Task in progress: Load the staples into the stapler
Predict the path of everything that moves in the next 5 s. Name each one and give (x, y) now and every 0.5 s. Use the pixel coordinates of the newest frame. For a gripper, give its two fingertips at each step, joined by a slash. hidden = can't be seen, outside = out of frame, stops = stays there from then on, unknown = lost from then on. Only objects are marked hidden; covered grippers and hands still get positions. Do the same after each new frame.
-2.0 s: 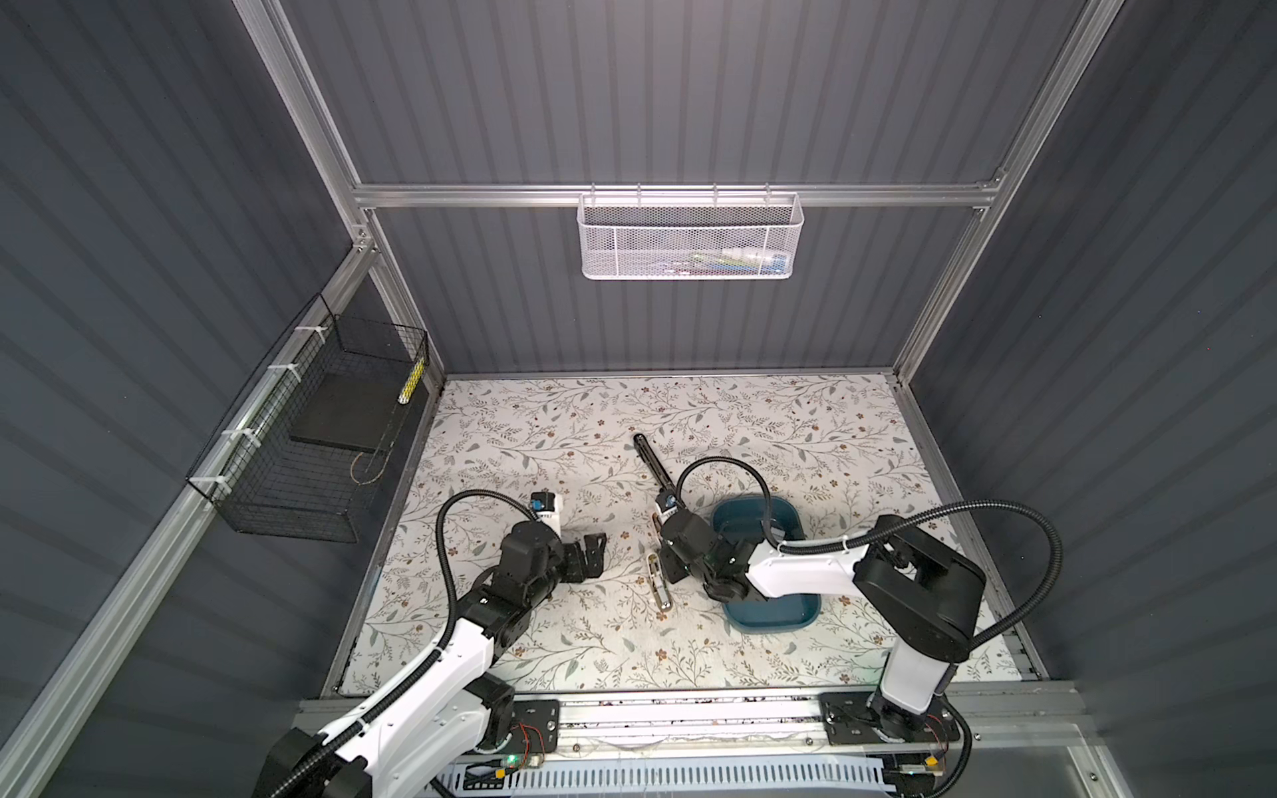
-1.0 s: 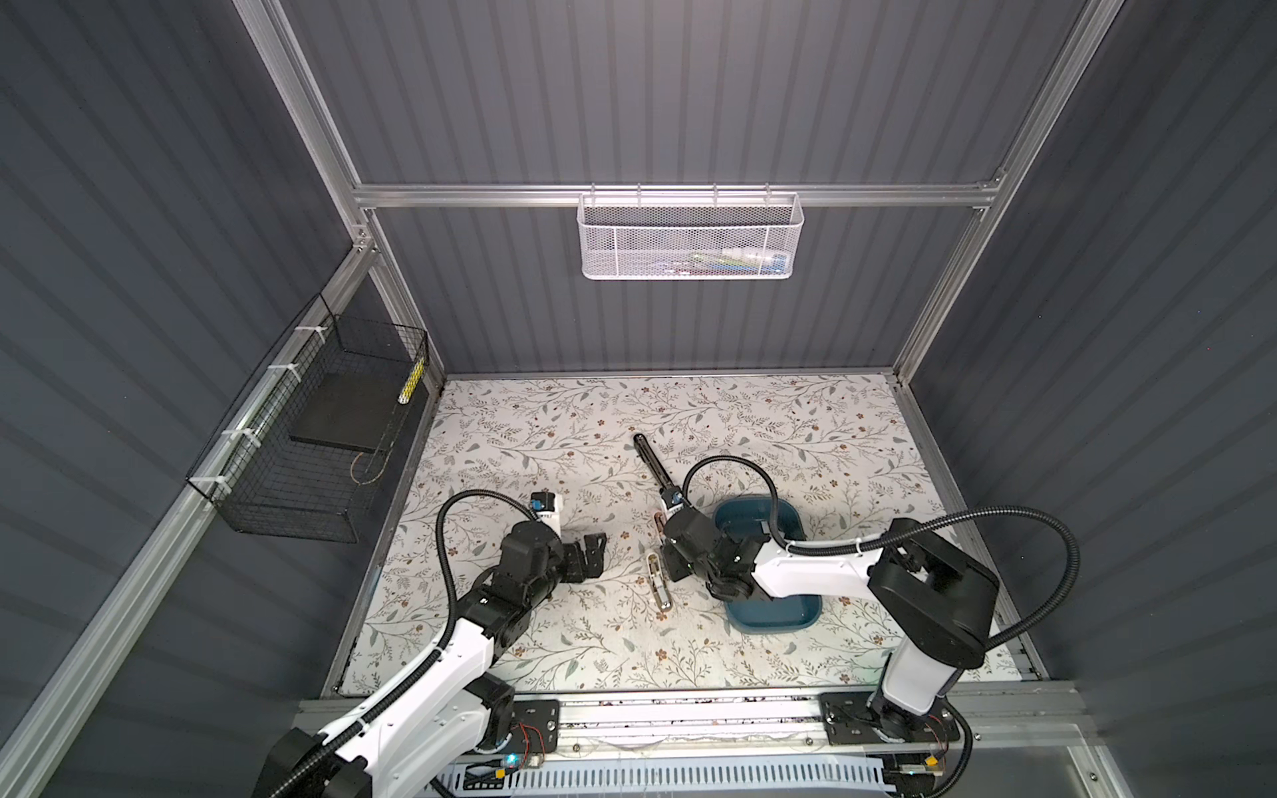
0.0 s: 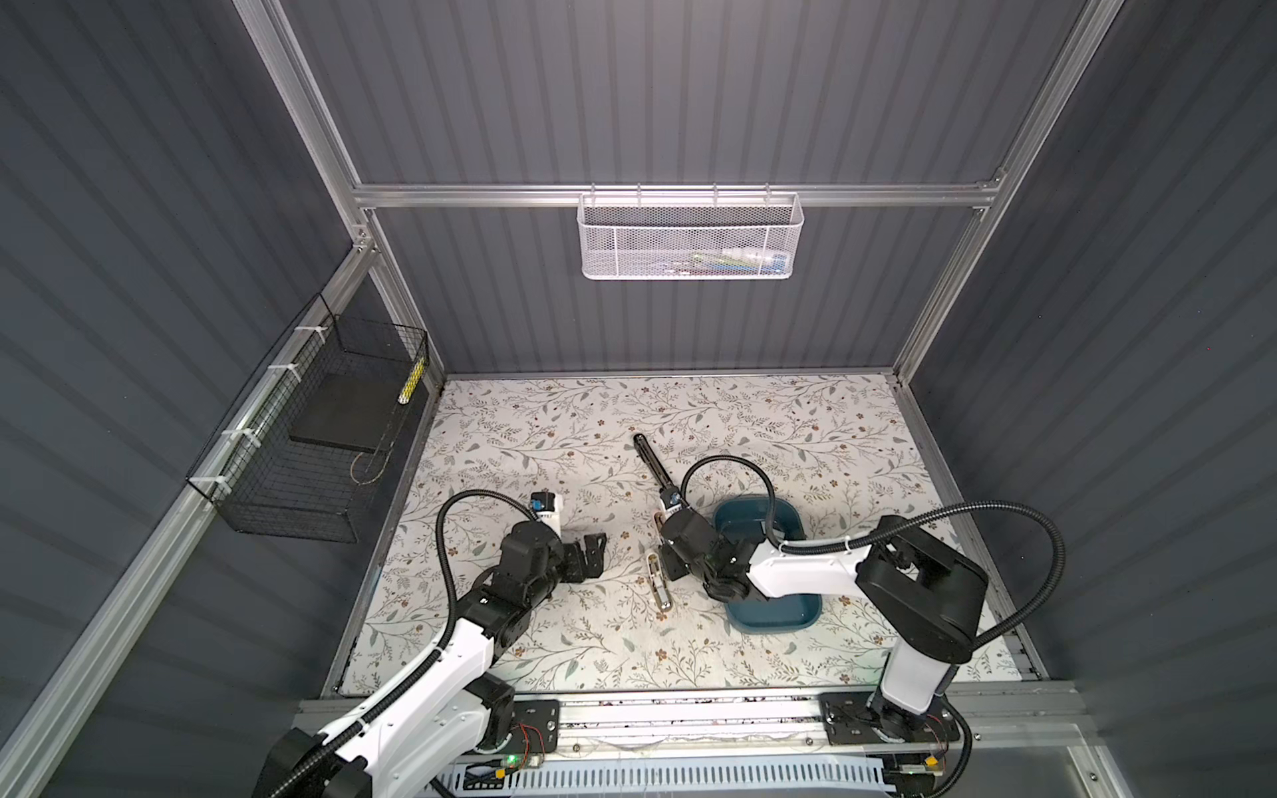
robot's right gripper: (666, 540)/(671, 538) (666, 540)/(671, 538) (665, 541)/(670, 539) (665, 542)/(670, 540) (666, 544)/(671, 542) (668, 548)/(679, 543) (683, 530)/(694, 525) (759, 526)/(774, 526) (766, 532)/(780, 533) (761, 524)/(774, 525) (761, 519)/(772, 520)

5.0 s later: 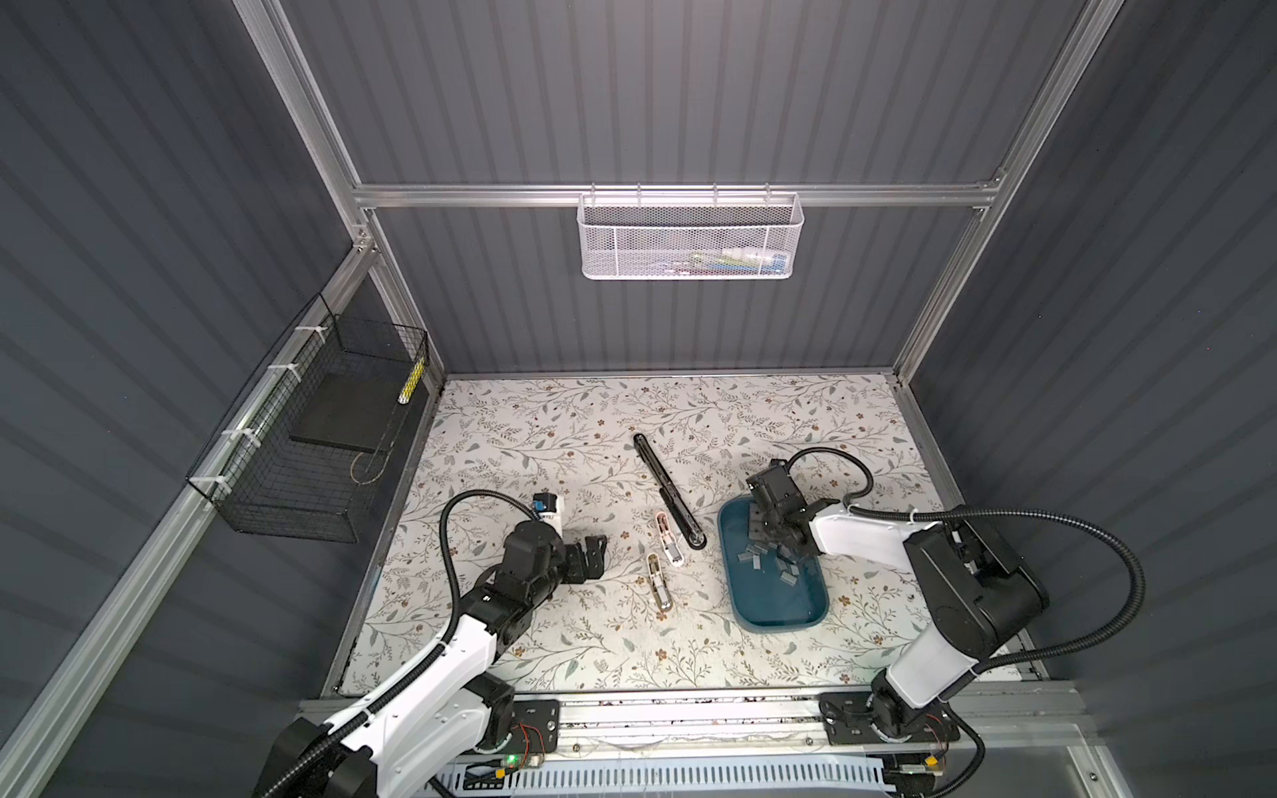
robot's right gripper: (761, 519)/(772, 520) (762, 518)/(769, 519) (767, 517)/(772, 518) (742, 500)/(747, 499) (687, 501)/(692, 499) stops

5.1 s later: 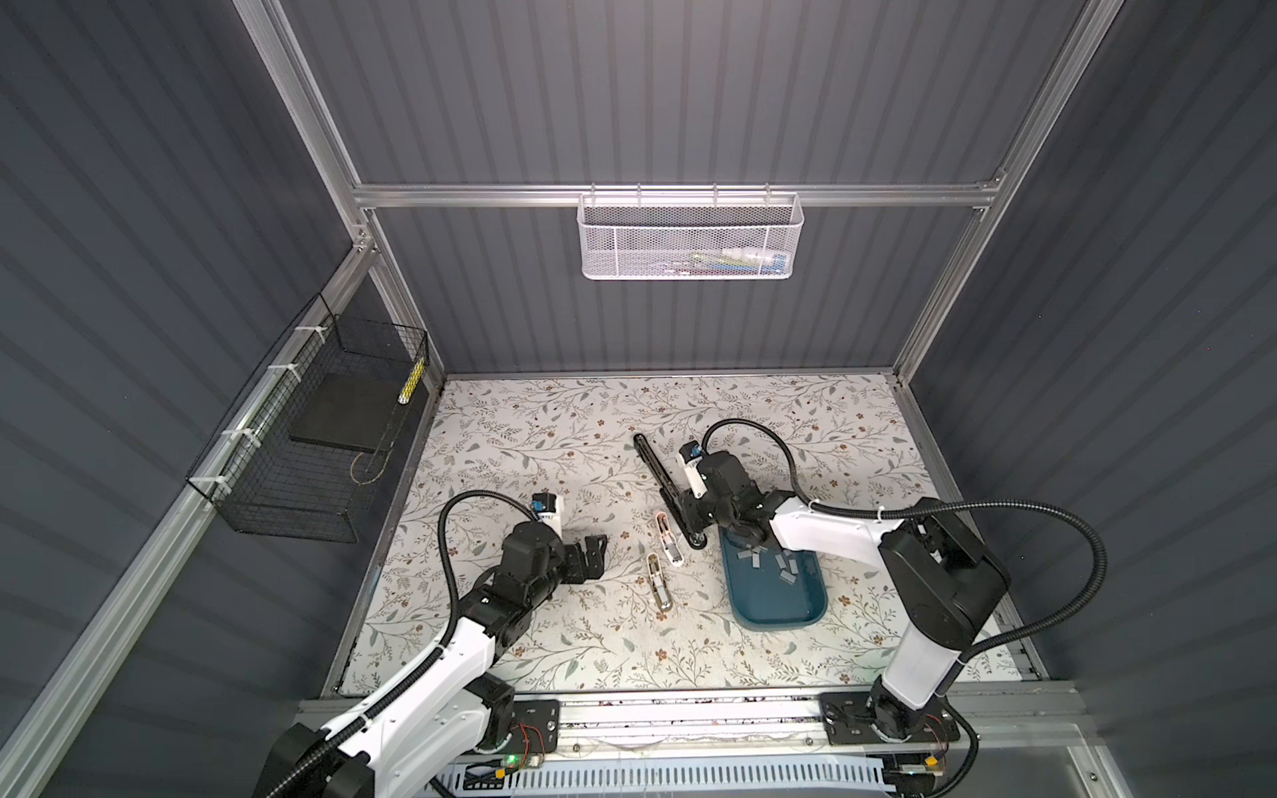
teal plastic tray: (772, 563) (772, 563) (772, 563) (773, 563) (774, 562) (776, 562) (777, 561) (781, 558) (794, 545) (801, 539) (807, 537)
robot's right gripper: (680, 500)/(684, 498) (680, 505)/(685, 503) (681, 506)/(685, 504) (681, 506)/(686, 504) (685, 508)/(689, 506) (683, 514)/(695, 507) (685, 519)/(705, 510) (696, 590)/(716, 584) (737, 597)/(762, 593) (739, 577)/(757, 576) (744, 556)/(759, 556)

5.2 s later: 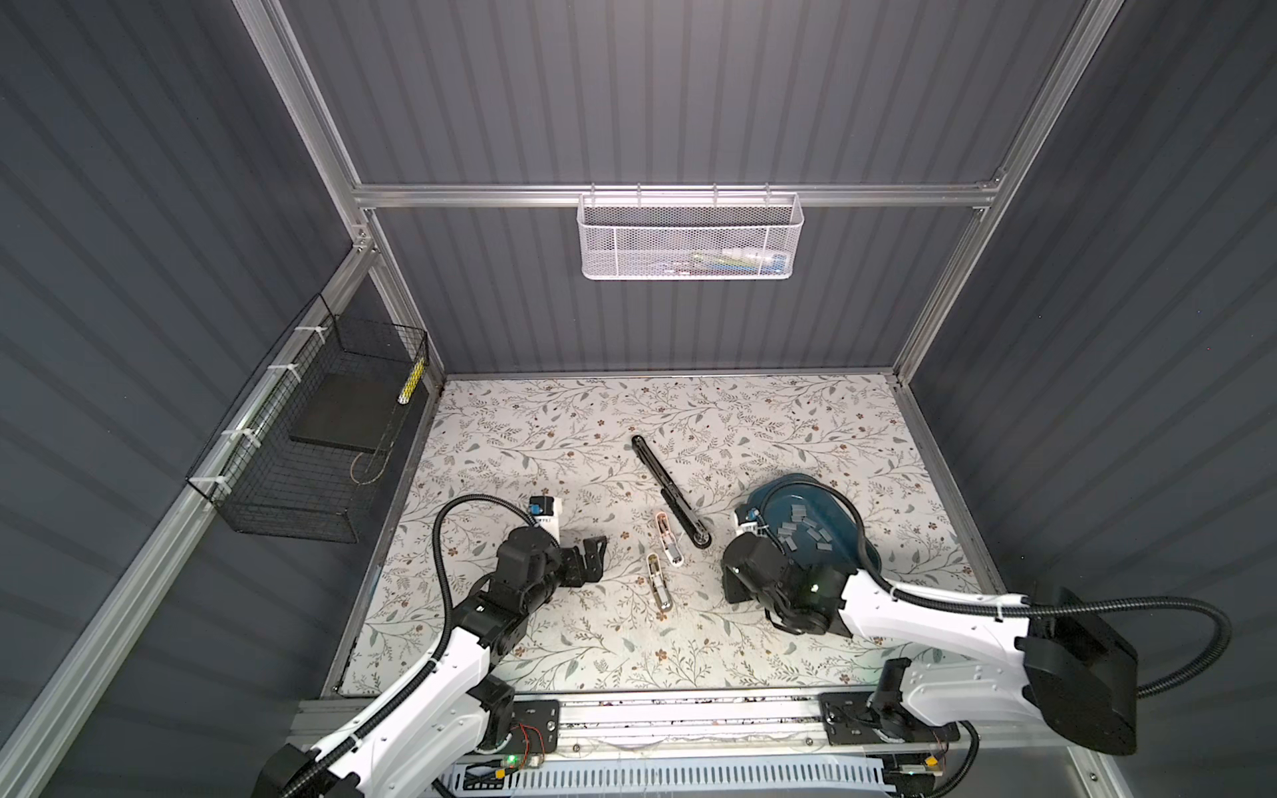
robot's left gripper: (559, 541)/(605, 540) (563, 540)/(606, 541) (563, 541)/(607, 542) (564, 541)/(607, 542) (567, 547)/(610, 545) (567, 546)/(610, 540) (567, 548)/(610, 541) (575, 550)/(617, 544) (602, 561)/(643, 560) (615, 570)/(656, 575) (622, 576)/(663, 584)
robot's right gripper: (722, 563)/(739, 560) (693, 625)/(715, 606) (660, 625)/(685, 602) (657, 601)/(671, 589) stops

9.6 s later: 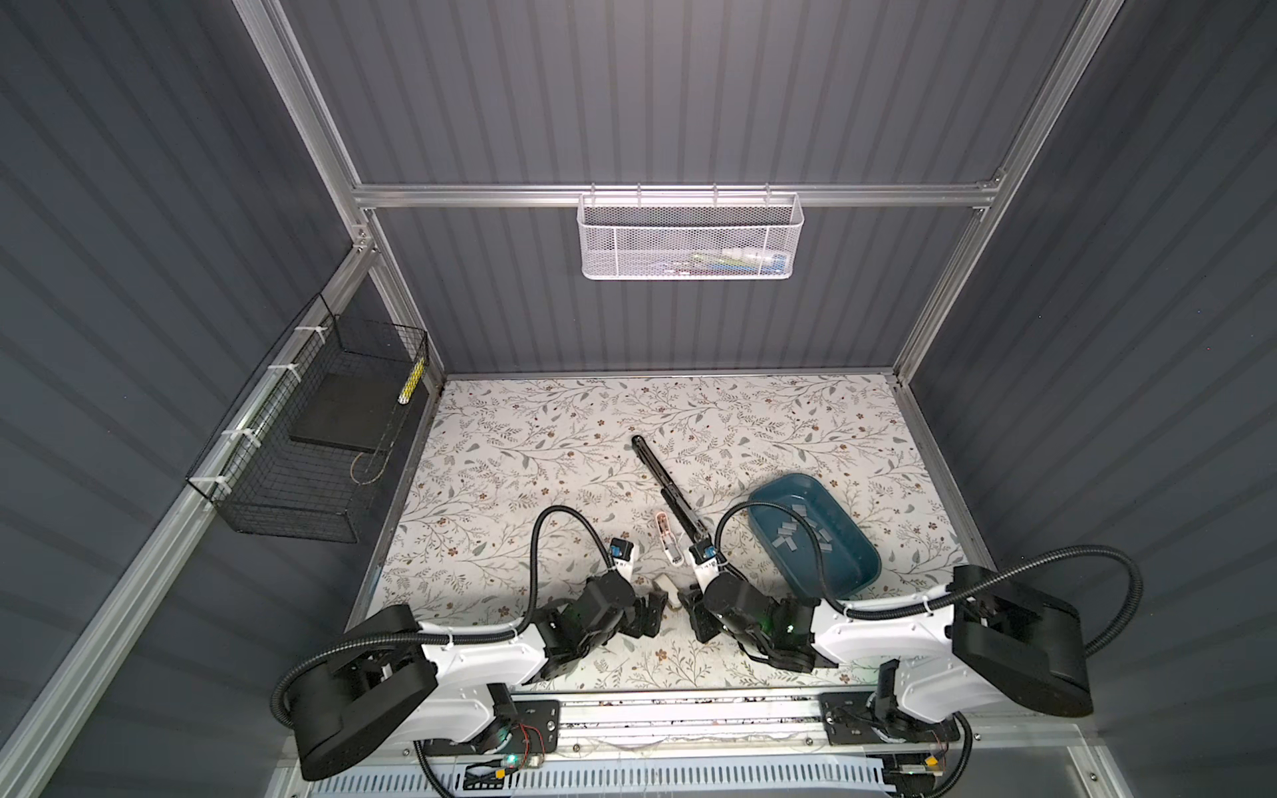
small beige stapler: (668, 593) (668, 593) (668, 593) hidden hidden hidden (625, 549) stops
robot's left gripper: (621, 582)/(665, 594) (566, 535)/(622, 537) (534, 547)/(590, 546) (534, 552)/(589, 553) (527, 549)/(584, 545) stops
robot's right gripper: (679, 596)/(690, 589) (664, 595)/(688, 577) (659, 596)/(675, 584) (647, 577)/(658, 571) (615, 550)/(625, 546) (615, 549)/(628, 545) (618, 557)/(646, 547) (655, 553)/(686, 539) (673, 572)/(699, 558) (661, 566)/(684, 554) (666, 562)/(680, 556)

